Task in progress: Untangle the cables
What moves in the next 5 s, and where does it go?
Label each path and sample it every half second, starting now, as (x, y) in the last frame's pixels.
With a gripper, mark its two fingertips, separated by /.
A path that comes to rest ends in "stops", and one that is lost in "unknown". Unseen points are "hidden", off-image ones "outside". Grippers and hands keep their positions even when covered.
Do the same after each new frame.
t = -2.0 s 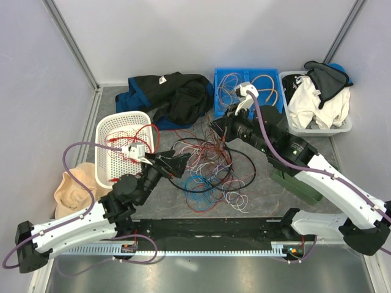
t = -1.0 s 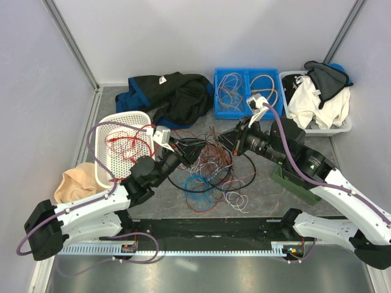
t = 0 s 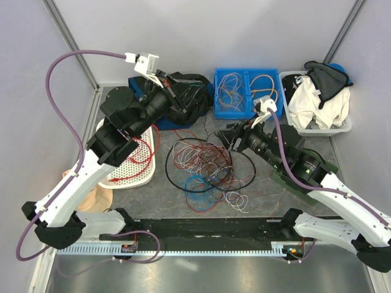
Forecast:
thin black wire: (201, 113) (203, 112) (206, 115) (229, 95) (207, 89) (201, 90) (199, 93) (198, 96) (202, 106) (206, 111) (216, 116)
robot's left gripper: (201, 82)/(201, 82) (204, 84)/(204, 84) (182, 94)/(196, 98) (164, 125)/(184, 126) (182, 120)/(196, 133) (201, 110)/(213, 129) (216, 112)/(216, 112) (199, 71)/(199, 71) (216, 86)/(216, 86) (218, 89)/(218, 89) (213, 95)/(217, 97)
robot's right gripper: (215, 130)/(227, 125) (201, 128)/(211, 123) (212, 108)/(212, 108) (253, 51)/(253, 51) (217, 93)/(217, 93) (212, 98)/(212, 98) (210, 103)/(218, 101) (233, 131)/(246, 126) (224, 123)/(235, 116) (204, 117)/(215, 110) (207, 106)/(207, 106)

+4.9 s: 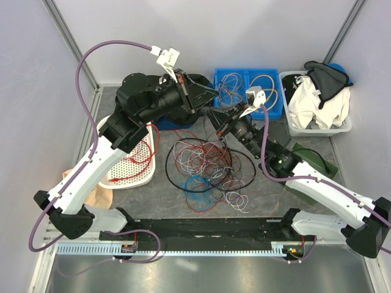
thin black wire: (210, 115) (231, 119) (243, 118) (243, 116) (263, 124) (292, 128) (301, 140) (313, 144) (339, 138) (318, 150) (305, 161)
robot's left gripper: (218, 92)/(218, 92) (179, 127)/(196, 127) (197, 144)/(207, 155) (213, 155)/(222, 170) (194, 167)/(209, 171) (185, 169)/(202, 168) (185, 175)/(201, 175) (186, 176)/(202, 176) (186, 179)/(202, 178) stops
robot's right gripper: (204, 108)/(204, 108) (240, 87)/(240, 87) (240, 94)/(240, 94) (244, 92)/(244, 92) (274, 102)/(274, 102) (309, 116)/(309, 116) (326, 133)/(326, 133) (338, 138)/(338, 138) (365, 130)/(365, 130) (342, 138)/(342, 138) (328, 147)/(328, 147)

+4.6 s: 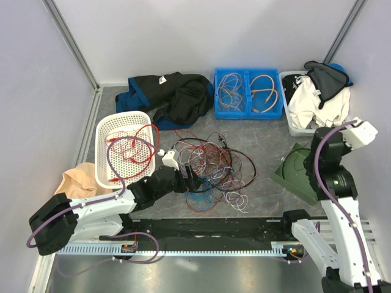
thin black wire: (307, 156) (304, 163) (301, 170) (301, 173) (301, 174) (301, 174) (301, 174) (301, 174) (301, 174) (301, 174) hidden
thin brown wire: (219, 160) (219, 160) (219, 160) (219, 160) (219, 160) (219, 160) (218, 159) (216, 154) (215, 145) (212, 149) (211, 141)
robot's left gripper: (187, 180)/(203, 180) (187, 180)/(203, 180) (187, 180)/(203, 179) (185, 179)/(201, 179) (179, 173)/(197, 171) (177, 174)/(194, 172) (175, 176)/(191, 174) (172, 176)/(189, 173) (171, 161)/(186, 160) (189, 148)/(202, 158) (209, 142)/(209, 142)
robot's right gripper: (335, 137)/(335, 137) (324, 153)/(324, 153) (311, 153)/(319, 162) (304, 130)/(318, 144) (226, 158)/(242, 157) (232, 163)/(244, 162) (223, 158)/(233, 157) (219, 142)/(219, 142) (212, 120)/(212, 120) (204, 136)/(204, 136) (206, 139)/(208, 138)

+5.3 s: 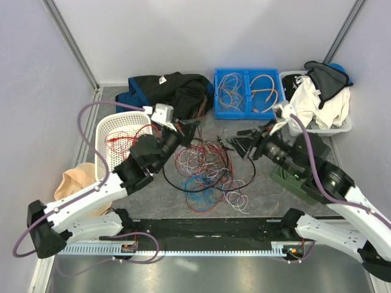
thin brown wire: (203, 125) (201, 119) (202, 119) (205, 121) (223, 109) (259, 101) (265, 109) (274, 134) (302, 140) (303, 152) (301, 163)
robot's left gripper: (198, 120)/(198, 120) (197, 93)/(197, 93) (201, 95)/(201, 95) (201, 96)/(201, 96) (168, 119)/(188, 122) (195, 131)/(210, 140) (208, 137)/(220, 150) (181, 159)/(195, 159) (177, 174)/(192, 172) (181, 175)/(195, 175) (181, 177)/(194, 176)
robot's right gripper: (227, 138)/(237, 132) (226, 146)/(236, 141) (203, 134)/(212, 129) (197, 114)/(197, 114) (232, 65)/(232, 65) (256, 47)/(256, 47) (255, 64)/(255, 64) (284, 96)/(284, 96) (333, 89)/(333, 89) (342, 102)/(342, 102) (357, 108)/(357, 108)

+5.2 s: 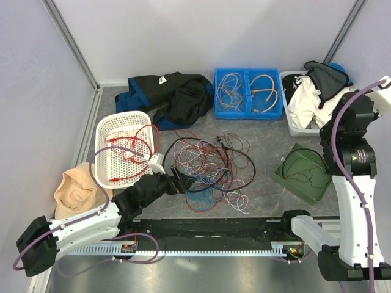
thin brown wire: (307, 166) (305, 161) (299, 167) (299, 168) (299, 168) (299, 168) hidden hidden (299, 168) stops
robot's left gripper: (182, 178)/(195, 178) (182, 180)/(196, 179) (182, 179)/(196, 179) (182, 180)/(195, 179) (182, 180)/(195, 179) (172, 170)/(188, 166) (165, 167)/(182, 162) (161, 167)/(178, 162) (157, 168)/(174, 162) (157, 169)/(174, 163) (158, 171)/(175, 165)
robot's right gripper: (362, 103)/(362, 103) (360, 109)/(360, 109) (323, 142)/(323, 142) (312, 137)/(320, 148) (305, 128)/(314, 139) (223, 151)/(233, 151) (196, 167)/(206, 163) (189, 160)/(199, 156) (185, 137)/(196, 134) (192, 142)/(201, 139) (202, 150)/(202, 150)

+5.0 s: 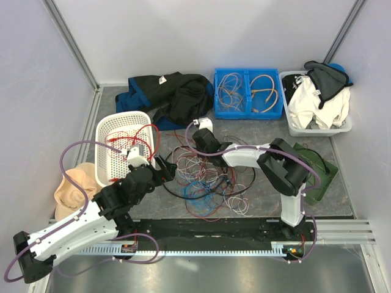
thick black cable: (208, 172) (210, 175) (210, 175) (209, 174) (209, 165) (209, 162) (209, 163) (209, 166) (209, 171) (208, 177) (208, 177)
robot's left gripper: (158, 171)/(175, 165) (158, 170)/(175, 165) (159, 172)/(175, 167) (160, 174)/(177, 169) (161, 167)/(178, 163) (181, 147)/(196, 148) (197, 143)/(213, 147) (194, 143)/(208, 150) (211, 152)/(222, 162) (210, 136)/(210, 136) (201, 124)/(201, 124)
robot's right gripper: (201, 149)/(201, 149) (203, 136)/(211, 134) (210, 148)/(222, 144) (215, 151)/(215, 151) (214, 117)/(214, 117) (220, 121)/(220, 121) (222, 123)/(222, 123) (222, 124)/(222, 124) (222, 125)/(222, 125) (222, 132)/(230, 130) (225, 140)/(235, 135)

